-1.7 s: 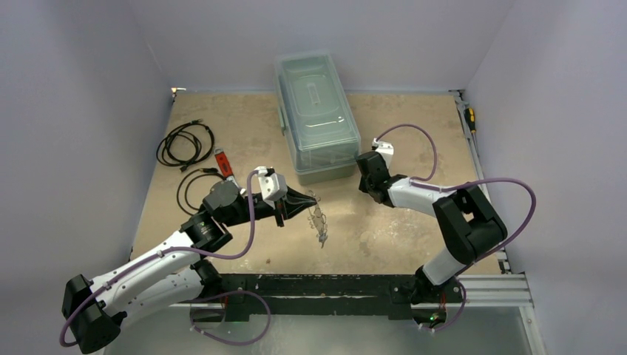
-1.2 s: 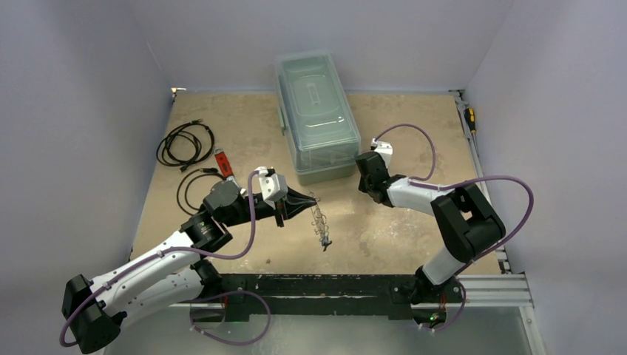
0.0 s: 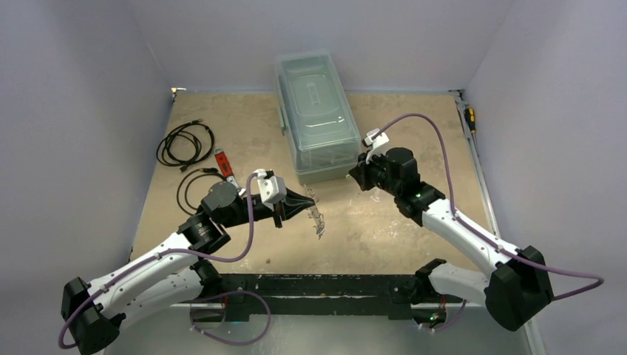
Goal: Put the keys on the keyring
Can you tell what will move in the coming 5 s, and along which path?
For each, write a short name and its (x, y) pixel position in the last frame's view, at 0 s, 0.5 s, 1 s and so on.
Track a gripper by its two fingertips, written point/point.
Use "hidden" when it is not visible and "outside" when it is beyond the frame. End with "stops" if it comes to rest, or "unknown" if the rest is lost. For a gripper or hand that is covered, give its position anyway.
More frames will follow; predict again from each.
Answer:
green-headed key: (349, 176) (339, 186) (331, 193) (325, 198) (320, 201) (319, 197) (315, 196) (312, 192) stops
robot's left gripper: (314, 200)/(315, 202) (313, 200)/(314, 201) (312, 199)/(313, 200) (312, 196)/(312, 197) (305, 187)/(306, 188) stops
robot's right gripper: (350, 171)/(350, 171) (336, 187)/(336, 187) (335, 188)/(335, 187) (328, 194)/(328, 194) (320, 197)/(320, 197) (318, 192)/(318, 192) (314, 190)/(314, 190) (312, 188)/(312, 187) stops

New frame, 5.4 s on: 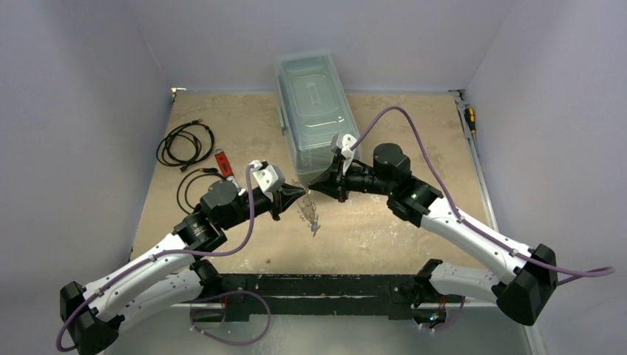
green-headed key: (309, 188) (308, 190) (308, 191) (310, 192) (310, 194) (309, 199) stops
robot's right gripper: (309, 184)/(309, 184) (307, 186)/(307, 186) (308, 187)/(308, 187) (310, 187)/(310, 187) (310, 188)/(310, 188) (309, 194)/(312, 184) (314, 197)/(320, 178) (313, 201)/(315, 180) (311, 202)/(310, 186) (307, 196)/(307, 186) (307, 192)/(307, 192)

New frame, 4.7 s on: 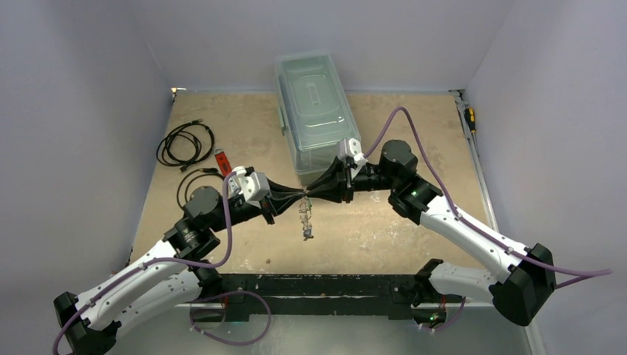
metal keyring with small rings and blue key: (306, 213) (305, 213) (311, 201) (333, 198) (327, 203) (329, 206) (329, 210) (329, 207) (325, 201) stops
green-headed key: (309, 202) (310, 202) (314, 190) (334, 189) (331, 194) (331, 197) (331, 199) (331, 199) (330, 191) stops
robot's left gripper: (305, 191)/(306, 192) (305, 190)/(305, 192) (296, 176)/(303, 189) (307, 171)/(314, 188) (322, 183)/(325, 196) (325, 186)/(327, 193) (327, 189)/(328, 193) (328, 192)/(329, 194) (326, 185)/(327, 186) (323, 182)/(323, 184) (321, 184)/(321, 185)
robot's right gripper: (307, 193)/(307, 188) (307, 192)/(307, 192) (314, 180)/(314, 180) (331, 179)/(331, 179) (332, 185)/(332, 185) (330, 188)/(330, 188) (330, 190)/(330, 189) (329, 192)/(329, 191) (329, 194)/(331, 180) (333, 195)/(337, 176) (325, 189)/(328, 175)

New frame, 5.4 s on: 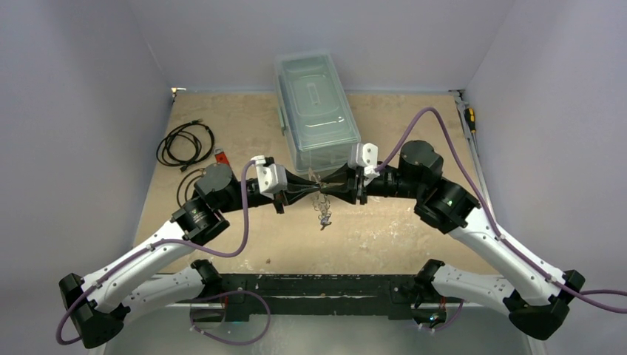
metal keyring with small rings and blue key: (320, 199) (321, 201) (321, 202) (320, 204) (319, 203) (318, 199) (317, 202) (317, 213) (318, 217) (317, 212) (318, 208)
green-headed key: (324, 191) (324, 192) (324, 193) (324, 196) (325, 195) (325, 191) (324, 193) (322, 202) (321, 203) (321, 204) (322, 197)
robot's left gripper: (320, 185)/(321, 186) (321, 186)/(321, 188) (321, 186)/(321, 188) (320, 186)/(321, 187) (320, 187)/(320, 189) (305, 175)/(310, 202) (306, 177)/(310, 196) (314, 186)/(315, 196) (316, 186)/(317, 195) (317, 188)/(318, 195) (319, 192)/(319, 194)
robot's right gripper: (320, 189)/(321, 180) (326, 187)/(328, 174) (325, 188)/(326, 177) (321, 189)/(321, 184) (321, 186)/(321, 186) (325, 178)/(325, 178) (320, 185)/(320, 185) (318, 192)/(318, 192) stops

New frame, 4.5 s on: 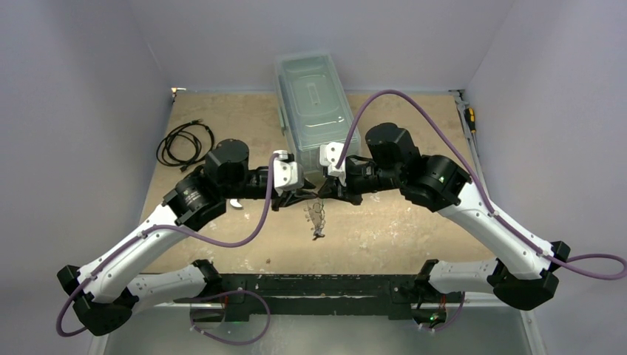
green-headed key: (321, 204) (322, 198) (321, 191) (320, 188) (320, 194) (318, 199) (317, 199) (315, 198) (316, 196) (319, 200) (320, 208)
robot's left gripper: (317, 188)/(318, 194) (319, 192)/(319, 194) (316, 182)/(316, 183) (313, 180)/(314, 181) (314, 185)/(314, 187) (313, 186)/(313, 187) (313, 185)/(313, 186) (306, 175)/(309, 195) (291, 176)/(295, 190) (303, 177)/(307, 195) (311, 190)/(312, 206)
robot's right gripper: (318, 194)/(318, 194) (319, 195)/(319, 195) (331, 203)/(334, 180) (326, 199)/(331, 176) (320, 191)/(323, 174) (315, 190)/(316, 181) (313, 187)/(313, 187) (309, 188)/(309, 187) (311, 181)/(311, 180) (314, 196)/(314, 196) (316, 203)/(316, 202)

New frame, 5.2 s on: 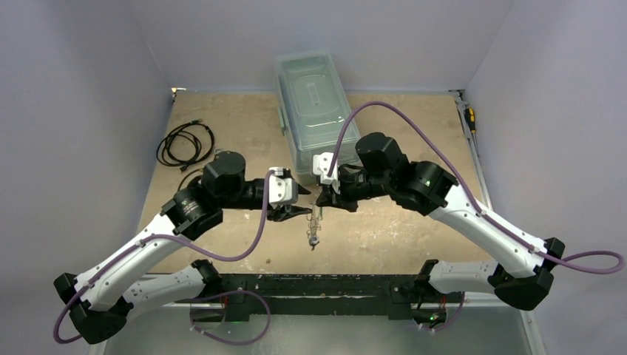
robot's left gripper: (312, 195)/(312, 210) (315, 196)/(315, 206) (318, 195)/(318, 206) (318, 197)/(318, 205) (320, 200)/(320, 201) (316, 195)/(316, 196) (313, 199)/(313, 201) (312, 203)/(312, 204) (312, 204)/(312, 205) (311, 201)/(311, 202) (311, 199)/(311, 200)
robot's right gripper: (317, 203)/(317, 202) (318, 202)/(318, 202) (319, 203)/(319, 202) (318, 203)/(318, 202) (320, 201)/(320, 200) (325, 202)/(329, 181) (320, 193)/(324, 175) (320, 196)/(321, 184) (316, 200)/(316, 194) (318, 199)/(318, 199) (319, 202)/(319, 202)

